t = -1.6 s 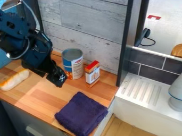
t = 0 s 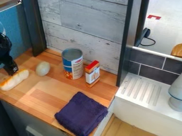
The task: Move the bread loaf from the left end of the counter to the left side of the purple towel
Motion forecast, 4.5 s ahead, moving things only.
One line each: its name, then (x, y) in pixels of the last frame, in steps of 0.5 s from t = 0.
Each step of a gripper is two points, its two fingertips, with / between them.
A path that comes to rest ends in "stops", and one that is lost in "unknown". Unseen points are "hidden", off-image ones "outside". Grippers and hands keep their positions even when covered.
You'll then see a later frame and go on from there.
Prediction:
bread loaf: (15, 80) (15, 80) (15, 80) (14, 80) (13, 80) (25, 74) (36, 69) (43, 76) (47, 92) (46, 101)
black robot gripper: (14, 74)/(0, 66) (17, 83)/(2, 74) (19, 84)/(5, 76) (17, 86)/(5, 79) (16, 87)/(9, 81) (27, 83)/(19, 76) (38, 78)/(30, 71) (46, 86)/(38, 79) (51, 102)/(43, 96) (50, 111)/(42, 103)

